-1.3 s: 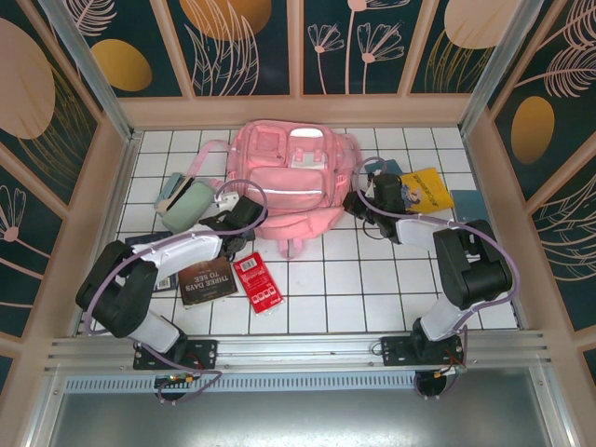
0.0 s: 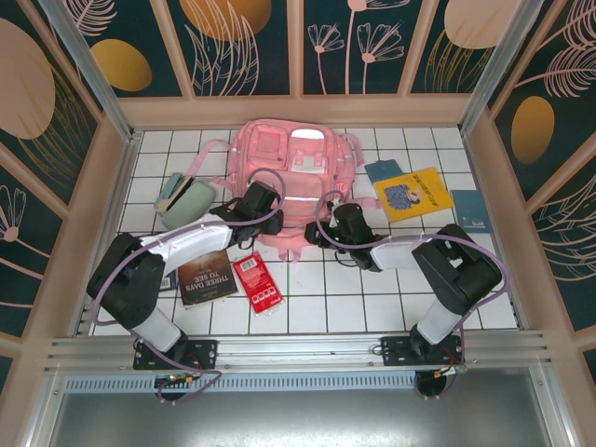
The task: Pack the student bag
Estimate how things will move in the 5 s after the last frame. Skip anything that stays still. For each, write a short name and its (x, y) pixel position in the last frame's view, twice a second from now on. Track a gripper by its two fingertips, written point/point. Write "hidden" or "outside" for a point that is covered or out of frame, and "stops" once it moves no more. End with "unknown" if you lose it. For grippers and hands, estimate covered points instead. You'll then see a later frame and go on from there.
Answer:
robot's left gripper: (260, 217)/(276, 218) (271, 218)/(287, 222) (271, 211)/(289, 221) (268, 194)/(287, 205) (280, 192)/(294, 203) (291, 200)/(291, 200) (288, 176)/(289, 176) (291, 200)/(298, 203) (292, 223)/(300, 226) (292, 220)/(301, 223) (295, 214)/(311, 216)
robot's right gripper: (307, 230)/(317, 231) (309, 231)/(318, 233) (315, 234)/(324, 236) (316, 239)/(325, 242) (316, 239)/(325, 242) (316, 239)/(325, 242) (316, 240)/(325, 242) (325, 229)/(335, 232) (321, 212)/(338, 220) (329, 218)/(330, 219) (331, 221)/(332, 221)

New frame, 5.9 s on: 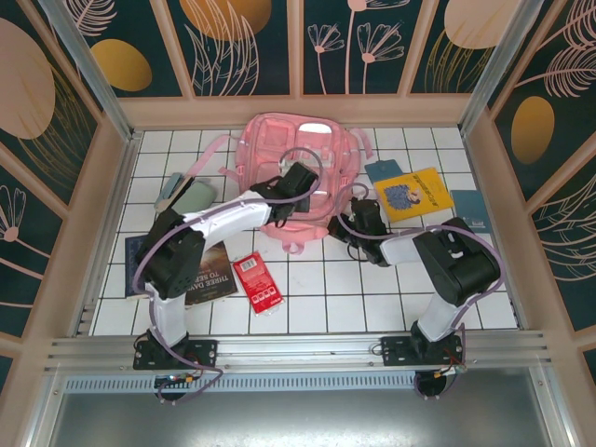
brown Three Days to See book: (204, 267) (204, 267) (204, 267) (204, 267) (204, 267) (206, 266) (212, 262) (215, 255) (213, 253) (213, 253) (218, 251)
robot's left gripper: (292, 195)/(293, 195) (289, 197)/(291, 197) (279, 215)/(290, 215) (236, 235)/(257, 230) (182, 256)/(200, 242) (172, 285)/(187, 268) (188, 272)/(197, 261) (194, 268)/(197, 264) stops
robot's right gripper: (331, 223)/(331, 223) (335, 221)/(344, 225) (338, 201)/(350, 206) (334, 212)/(347, 215) (264, 234)/(277, 232) (226, 247)/(238, 243) (228, 249)/(240, 245) (227, 243)/(238, 242) (224, 238)/(233, 238) (226, 242)/(233, 241) (215, 263)/(221, 262)

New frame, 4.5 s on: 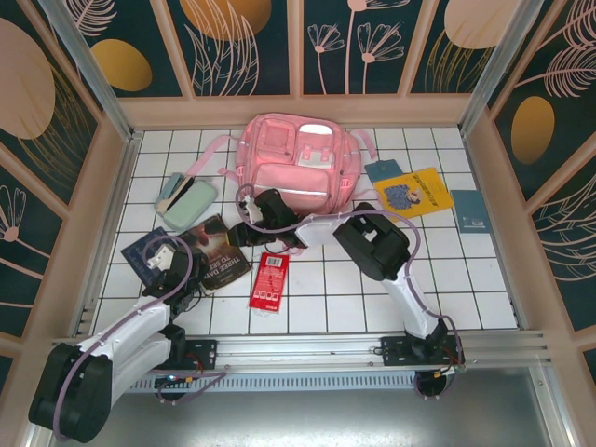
brown Three Days to See book: (213, 253) (218, 251) (223, 248) (265, 219) (328, 197) (356, 199) (358, 203) (357, 205) (356, 208) (355, 212) (356, 214)
robot's left gripper: (192, 267)/(195, 264) (195, 267)/(198, 263) (195, 269)/(205, 257) (197, 237)/(209, 225) (253, 215)/(268, 211) (284, 222)/(296, 220) (282, 230)/(294, 228) (280, 228)/(292, 221) (277, 225)/(283, 214) (281, 217)/(281, 216) (273, 215)/(273, 214)
robot's right gripper: (226, 242)/(233, 241) (215, 263)/(221, 262) (227, 266)/(228, 266) (262, 234)/(264, 234) (332, 211)/(334, 211) (351, 220)/(353, 220) (352, 221)/(354, 221) (352, 226)/(354, 227) stops

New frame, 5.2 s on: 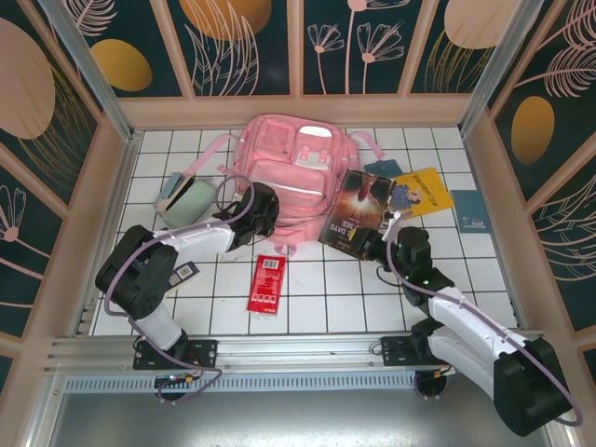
pink backpack: (295, 178) (297, 176) (295, 173) (296, 173) (297, 173) (286, 173) (278, 172) stops
brown Three Days to See book: (357, 214) (346, 228) (323, 238) (311, 233) (303, 224) (304, 204) (305, 186) (303, 175) hidden hidden hidden
robot's left gripper: (273, 209)/(273, 208) (277, 183)/(277, 182) (272, 180)/(272, 179) (276, 169)/(276, 168) (279, 166)/(279, 165) (278, 169)/(278, 168) (280, 170)/(280, 170) (294, 167)/(294, 167) (303, 165)/(303, 164) (300, 157)/(300, 156) (277, 164)/(277, 163)
robot's right gripper: (351, 231)/(353, 232) (345, 243)/(347, 244) (321, 258)/(322, 259) (314, 264)/(315, 265) (299, 246)/(299, 246) (304, 218)/(304, 220) (308, 204)/(308, 206) (293, 185)/(294, 187) (276, 167)/(277, 169) (270, 158)/(274, 170) (276, 163)/(287, 184)

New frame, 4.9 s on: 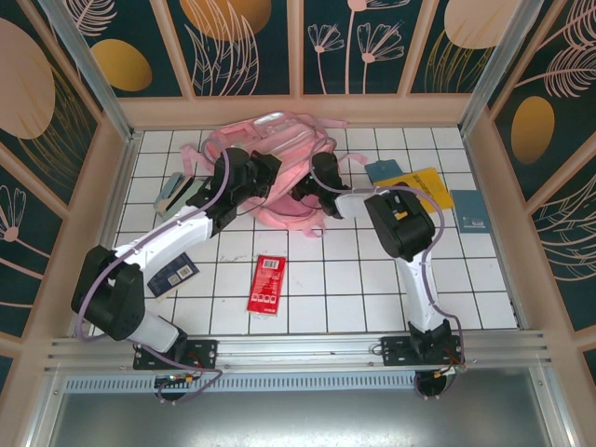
pink backpack: (273, 170) (279, 177) (282, 180) (282, 182) (282, 182) (283, 182) (286, 185) (292, 190) stops
robot's left gripper: (279, 162)/(280, 161) (273, 169)/(274, 168) (272, 176)/(273, 175) (270, 219)/(274, 217) (273, 239)/(282, 240) (282, 229)/(287, 230) (280, 230)/(281, 230) (260, 226)/(261, 226) (236, 218)/(241, 217) (249, 205)/(270, 205) (269, 189)/(295, 196)
robot's right gripper: (273, 160)/(283, 181) (293, 181)/(307, 203) (301, 182)/(323, 198) (300, 187)/(322, 202) (298, 187)/(320, 202) (298, 189)/(319, 205) (298, 192)/(320, 208) (312, 198)/(332, 215) (312, 201)/(330, 218) (306, 186)/(325, 203) (304, 181)/(323, 198)

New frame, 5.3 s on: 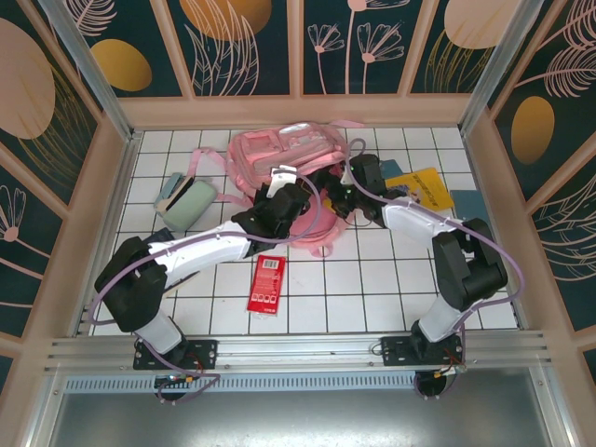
dark navy book: (162, 263) (162, 263) (162, 263) (162, 263) (162, 263) (162, 263) (164, 259) (166, 256) (173, 251) (181, 245) (185, 241)
robot's left gripper: (269, 185)/(278, 186) (255, 184)/(270, 186) (239, 205)/(273, 204) (173, 239)/(198, 216) (139, 274)/(153, 243) (139, 281)/(151, 250) (142, 273)/(154, 247) (146, 270)/(157, 244) (147, 269)/(158, 245) (163, 259)/(173, 237) (168, 257)/(179, 235)
robot's right gripper: (304, 185)/(323, 201) (319, 205)/(338, 218) (318, 219)/(338, 228) (263, 220)/(286, 219) (217, 225)/(241, 219) (205, 227)/(229, 221) (190, 228)/(208, 223) (174, 243)/(187, 238) (175, 245)/(188, 240) (190, 241)/(207, 235) (206, 227)/(224, 220)

